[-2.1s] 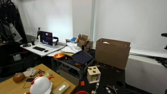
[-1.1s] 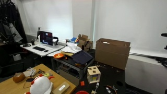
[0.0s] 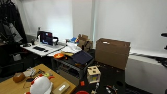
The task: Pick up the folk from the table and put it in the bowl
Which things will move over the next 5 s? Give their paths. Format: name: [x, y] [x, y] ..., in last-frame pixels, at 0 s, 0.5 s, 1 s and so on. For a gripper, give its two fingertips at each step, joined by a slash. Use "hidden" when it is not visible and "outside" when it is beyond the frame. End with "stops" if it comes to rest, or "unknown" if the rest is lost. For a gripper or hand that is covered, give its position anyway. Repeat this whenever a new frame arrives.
gripper: outside outside [156, 52]/[150, 55] [140, 50]/[134, 52] [129, 52]/[124, 55] [122, 56]/[117, 59] [119, 59]/[114, 62] [118, 61]/[113, 64] stops

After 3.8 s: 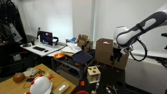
gripper: [118, 61]/[113, 64] [118, 61]/[113, 64] [118, 61]/[113, 64] [118, 64]/[113, 66] [117, 70]/[111, 73] [115, 75]/[109, 77] [116, 83]/[110, 85] [117, 90]/[111, 92] [117, 93]/outside outside outside

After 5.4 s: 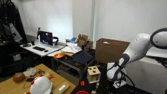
silver fork: [111, 93] [110, 93] [110, 93] [110, 91] [111, 87] [114, 85] [118, 86] [118, 90] [118, 93] hidden hidden
gripper: outside outside outside [111, 92]/[110, 92] [111, 86]/[111, 87] [114, 84]/[114, 85] [117, 85]/[117, 86] [118, 89]/[118, 90] outside outside outside

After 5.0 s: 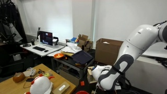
gripper: outside outside outside outside outside [106, 84]/[103, 89] [107, 80]/[102, 83] [110, 77]/[104, 80] [112, 72]/[106, 74] [115, 68]/[110, 71] [116, 65]/[111, 68]

